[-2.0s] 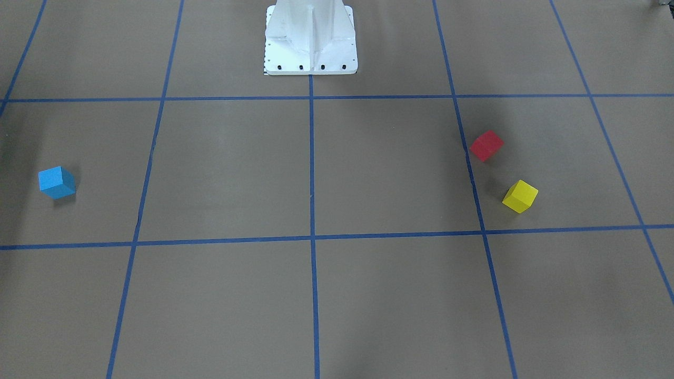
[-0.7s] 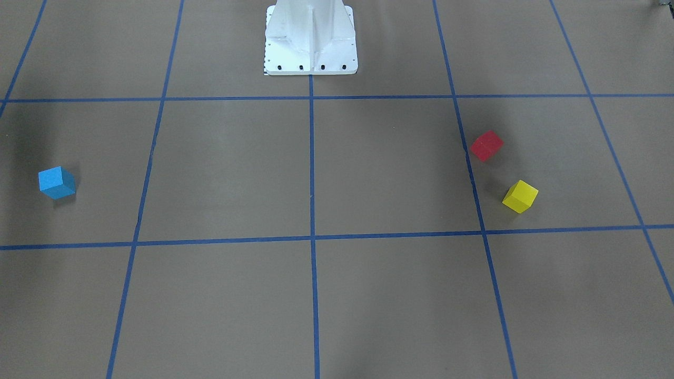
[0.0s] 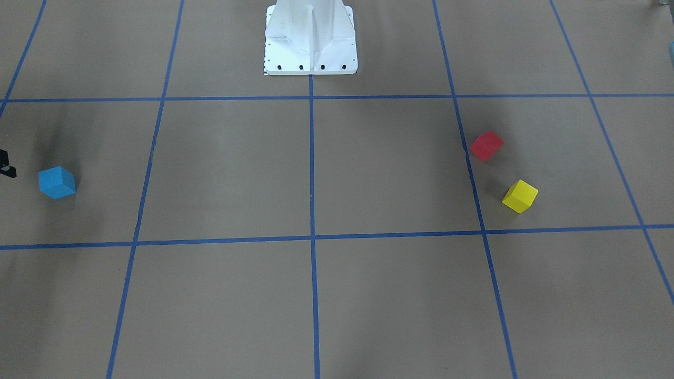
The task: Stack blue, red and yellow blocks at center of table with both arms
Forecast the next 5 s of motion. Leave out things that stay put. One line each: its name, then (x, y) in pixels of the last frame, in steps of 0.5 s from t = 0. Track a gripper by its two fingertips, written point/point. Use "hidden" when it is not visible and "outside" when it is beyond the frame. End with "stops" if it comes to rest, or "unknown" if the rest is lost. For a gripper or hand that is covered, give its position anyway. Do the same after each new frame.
blue block: (57, 182) (57, 182) (57, 182) (57, 182) (84, 197) (110, 211) (186, 217) (298, 217) (308, 218) stops
robot's right gripper: (21, 174)/outside (55, 171)/(15, 186) (67, 170)/(28, 184) (70, 171)/(34, 185) (69, 176)/(48, 184) (99, 194)/(75, 202) (232, 212)/(207, 215) (308, 209)/(286, 211) (326, 205)/(305, 208) (324, 207)/(304, 209) (328, 207)/(295, 211)

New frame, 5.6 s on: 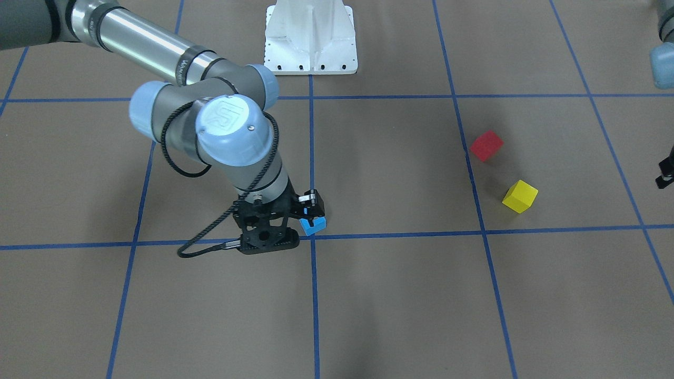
red block: (487, 145) (487, 145) (487, 145) (487, 145) (487, 145) (487, 145) (487, 145) (444, 156) (388, 169) (335, 183) (328, 195)
robot's left gripper: outside/(659, 186) (628, 158)/(593, 171) (556, 142)/(529, 156) (513, 137)/(487, 151) (506, 136)/(479, 149) (503, 140)/(477, 153) (496, 144)/(478, 153) (483, 140)/(467, 147) (416, 147)/(395, 151) (340, 187)/(317, 189) (324, 207)/(301, 210)
robot's right gripper: (315, 220)/(272, 226) (242, 249)/(194, 257) (217, 258)/(170, 265) (212, 258)/(165, 265) (211, 258)/(164, 265) (210, 258)/(163, 264) (207, 258)/(161, 264) (207, 257)/(161, 263) (206, 257)/(159, 263) (204, 257)/(158, 263) (174, 262)/(127, 269)

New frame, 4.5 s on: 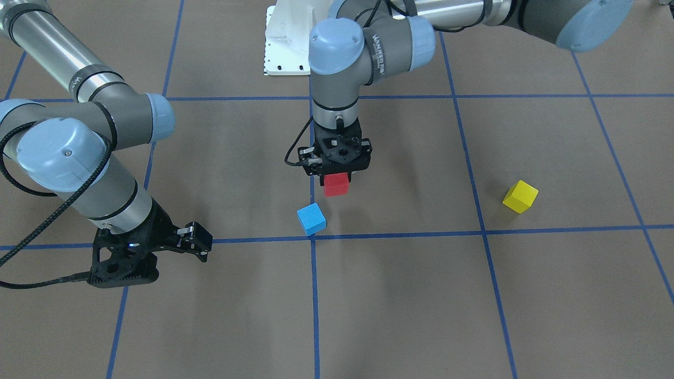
red block: (336, 182) (329, 194) (321, 205) (314, 217) stops
robot's left gripper: (343, 184)/(320, 187) (324, 206)/(301, 209) (323, 217)/(300, 223) (324, 216)/(302, 223) (325, 211)/(303, 219) (324, 211)/(302, 219) (323, 211)/(302, 220) (324, 211)/(302, 219) (330, 204)/(292, 218) (358, 193)/(316, 206) (495, 178)/(454, 190)
robot's right gripper: (204, 257)/(158, 263) (178, 261)/(131, 269) (120, 266)/(71, 277) (104, 267)/(54, 279) (102, 268)/(52, 280) stops

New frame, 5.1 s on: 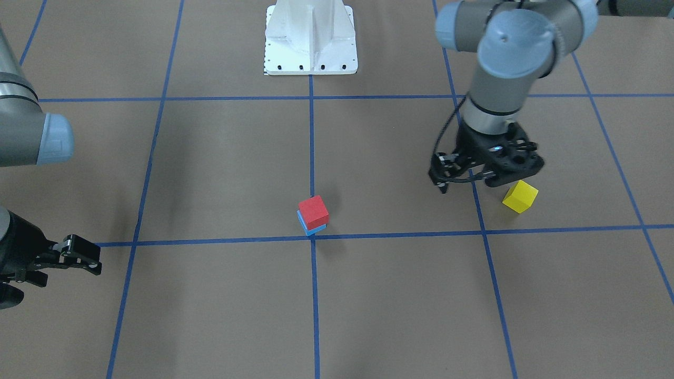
yellow block: (520, 196) (520, 196) (520, 196) (520, 196) (520, 196) (520, 196) (520, 196) (505, 195) (491, 195) (451, 196) (394, 197)
robot's left gripper: (525, 178)/(482, 187) (552, 192)/(508, 184) (545, 196)/(506, 181) (546, 200)/(508, 186) (543, 203)/(507, 189) (541, 208)/(506, 194) (537, 207)/(503, 194) (522, 199)/(500, 188) (513, 197)/(492, 189) (465, 196)/(441, 194) (384, 185)/(359, 190)

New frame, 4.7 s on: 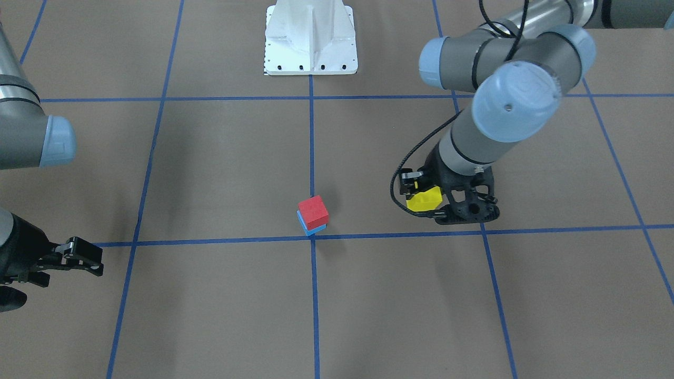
yellow block: (424, 197) (366, 198) (314, 199) stops
robot's left gripper: (432, 194)/(406, 195) (351, 185)/(325, 192) (323, 193)/(299, 201) (323, 198)/(299, 206) (322, 196)/(299, 205) (323, 198)/(300, 206) (323, 199)/(300, 207) (323, 199)/(300, 207) (329, 198)/(293, 211) (333, 197)/(291, 210) (411, 166)/(365, 174)
robot's right gripper: (100, 271)/(50, 281) (101, 271)/(51, 282) (101, 271)/(51, 282) (100, 271)/(51, 281) (100, 270)/(50, 281) (99, 270)/(50, 281) (99, 270)/(49, 281) (98, 269)/(48, 280) (97, 269)/(48, 280) (95, 269)/(46, 280) (53, 269)/(3, 279)

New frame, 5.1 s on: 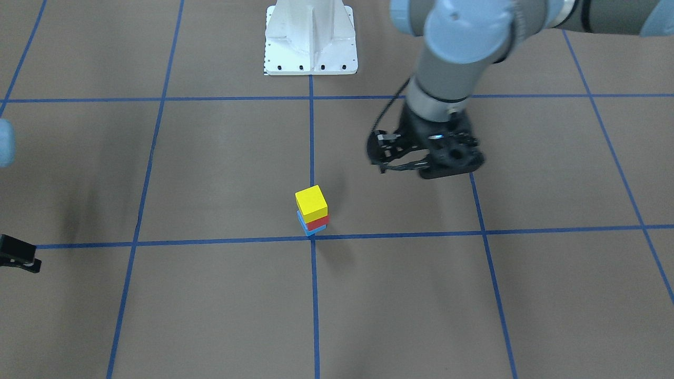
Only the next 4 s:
robot's left gripper: (459, 159)/(413, 164) (650, 162)/(598, 163) outside outside outside outside stops
robot's right gripper: (36, 267)/outside outside outside outside outside outside outside stops

